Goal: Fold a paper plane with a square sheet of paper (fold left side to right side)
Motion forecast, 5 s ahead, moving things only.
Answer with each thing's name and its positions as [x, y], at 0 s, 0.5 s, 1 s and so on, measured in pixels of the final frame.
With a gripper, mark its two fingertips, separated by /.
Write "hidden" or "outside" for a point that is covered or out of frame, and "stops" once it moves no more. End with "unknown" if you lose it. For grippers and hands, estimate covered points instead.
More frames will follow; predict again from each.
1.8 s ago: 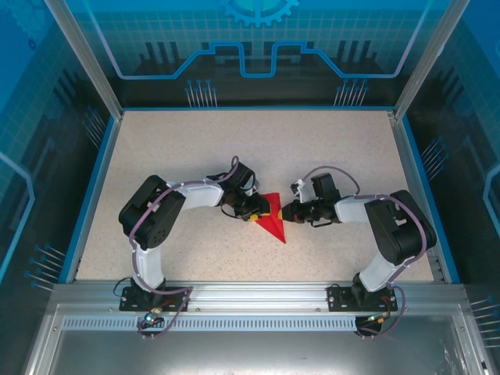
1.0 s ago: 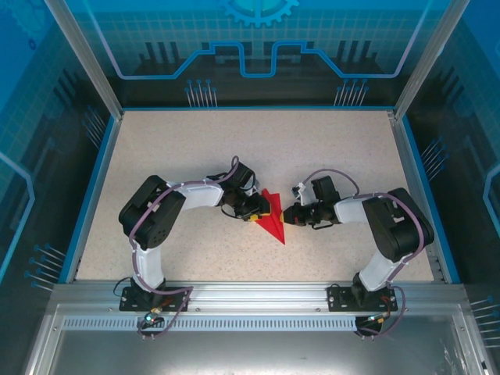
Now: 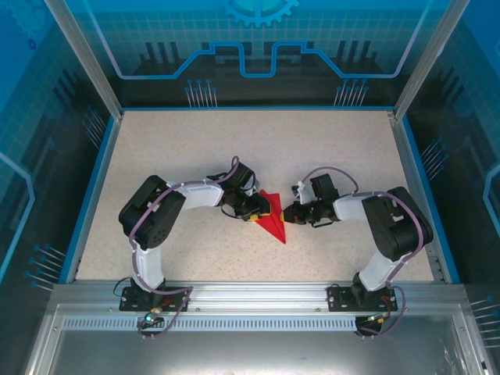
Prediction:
robot's left gripper: [261, 218]/[269, 214] [260, 216]/[269, 213] [275, 204]/[280, 202] [273, 210]/[278, 208] [270, 212]/[275, 210] stops
robot's right gripper: [282, 218]/[282, 218] [282, 219]/[282, 219] [282, 219]/[282, 219] [282, 219]/[282, 219] [282, 219]/[282, 219] [282, 211]/[286, 211] [275, 230]/[277, 230] [276, 234]/[278, 234] [276, 236]/[278, 236] [277, 239]/[280, 239] [278, 240]/[280, 240]

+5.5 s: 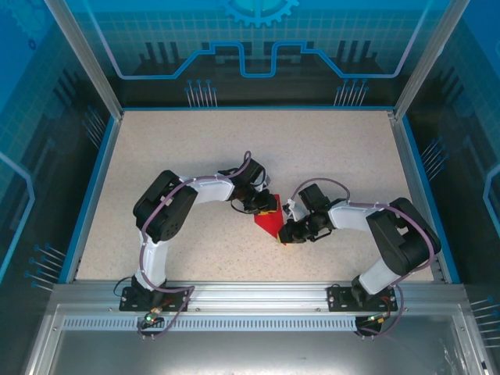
robot's left gripper: [269, 212]/[274, 211] [269, 213]/[274, 211] [269, 212]/[274, 211] [269, 212]/[274, 211] [269, 212]/[274, 211] [269, 212]/[274, 211] [269, 212]/[274, 211] [269, 209]/[273, 208] [275, 223]/[278, 222] [273, 223]/[275, 223] [266, 205]/[268, 205]
robot's right gripper: [279, 242]/[281, 242] [280, 243]/[282, 243] [280, 240]/[282, 240] [278, 241]/[280, 241] [279, 245]/[281, 245] [277, 230]/[278, 230] [279, 235]/[279, 235] stops

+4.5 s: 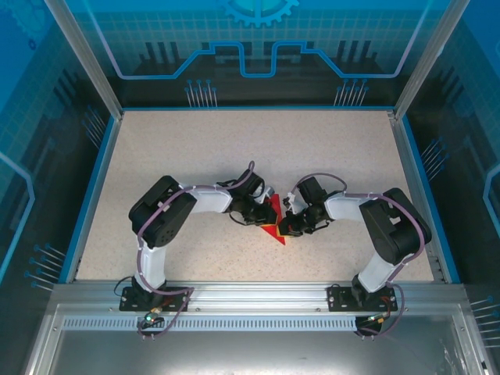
red folded paper: [269, 216] [269, 216] [269, 216] [269, 216] [269, 216] [270, 216] [271, 216] [272, 205] [274, 180] [280, 171] [284, 173]
robot's left gripper: [273, 224]/[275, 223] [266, 205]/[268, 205] [263, 201]/[265, 201] [250, 184]/[254, 183] [245, 195]/[253, 191] [254, 206]/[263, 202] [261, 205]/[269, 201] [269, 200]/[270, 200] [271, 162]/[271, 161] [276, 152]/[276, 152] [280, 155]/[280, 155]
robot's right gripper: [280, 235]/[280, 235] [280, 235]/[280, 235] [281, 235]/[281, 235] [280, 235]/[280, 235] [276, 216]/[288, 216] [287, 211]/[304, 210] [293, 212]/[310, 212] [294, 214]/[311, 216] [297, 198]/[305, 202] [288, 192]/[291, 195] [285, 188]/[286, 188]

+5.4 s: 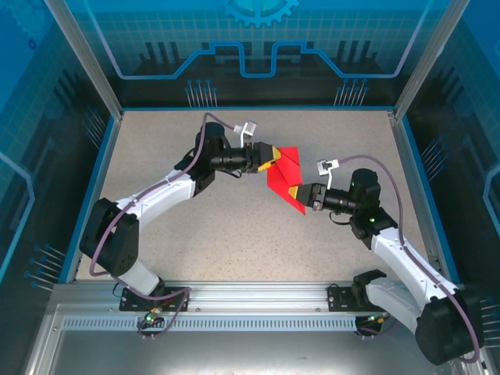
red folded paper: [285, 177] [281, 185] [278, 193] [274, 202] [277, 205] [277, 206] [277, 206] [279, 208] [280, 209] [280, 211] [282, 214]
robot's left gripper: [276, 160]/[280, 156] [240, 166]/[251, 163] [201, 172]/[220, 171] [200, 176]/[221, 173] [215, 184]/[234, 178] [252, 202]/[268, 195] [266, 199]/[274, 195] [271, 198]/[272, 198] [273, 197]/[273, 197] [273, 199]/[273, 199] [264, 202]/[274, 200]
robot's right gripper: [290, 190]/[290, 190] [291, 194]/[291, 194] [288, 194]/[289, 194] [279, 214]/[282, 207] [264, 227]/[282, 208] [289, 210]/[314, 201] [289, 213]/[310, 208] [290, 206]/[300, 208] [290, 196]/[296, 197] [290, 196]/[291, 196] [294, 200]/[294, 200]

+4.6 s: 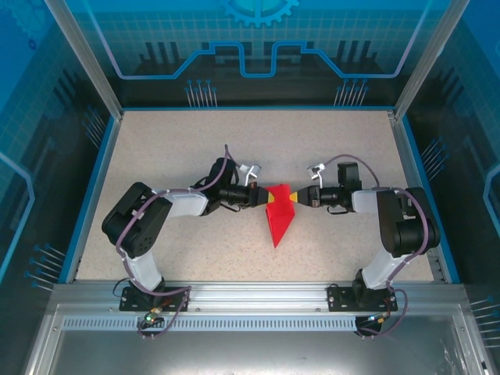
robot's left gripper: [273, 200]/[273, 200] [258, 202]/[270, 200] [266, 228]/[281, 238] [275, 227]/[292, 240] [272, 227]/[287, 238] [272, 228]/[282, 236] [274, 231]/[278, 235] [277, 234]/[279, 235] [282, 230]/[284, 231] stops
robot's right gripper: [291, 197]/[291, 197] [295, 201]/[295, 201] [291, 198]/[291, 198] [292, 199]/[292, 199] [291, 201]/[291, 201] [290, 202]/[290, 202] [289, 202]/[289, 202] [291, 191]/[298, 195] [308, 190]/[321, 196] [304, 207]/[317, 212] [292, 214]/[304, 217]

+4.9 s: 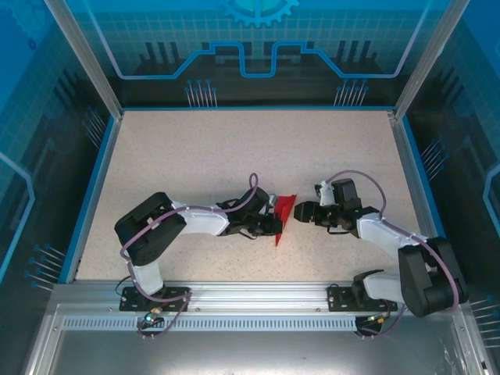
robot's left gripper: [281, 230]/[282, 230] [282, 227]/[282, 227] [282, 227]/[282, 227] [282, 228]/[282, 228] [282, 228]/[283, 227] [281, 228]/[284, 227] [273, 219]/[277, 216] [276, 218]/[280, 216] [280, 217]/[282, 216] [280, 216]/[280, 216] [276, 215]/[276, 215]
robot's right gripper: [294, 213]/[307, 216] [288, 211]/[298, 215] [286, 209]/[294, 212] [283, 207]/[290, 211] [283, 208]/[290, 211] [283, 208]/[290, 211] [283, 208]/[290, 211] [283, 208]/[290, 211] [283, 208]/[290, 211] [282, 204]/[291, 208] [280, 199]/[291, 204]

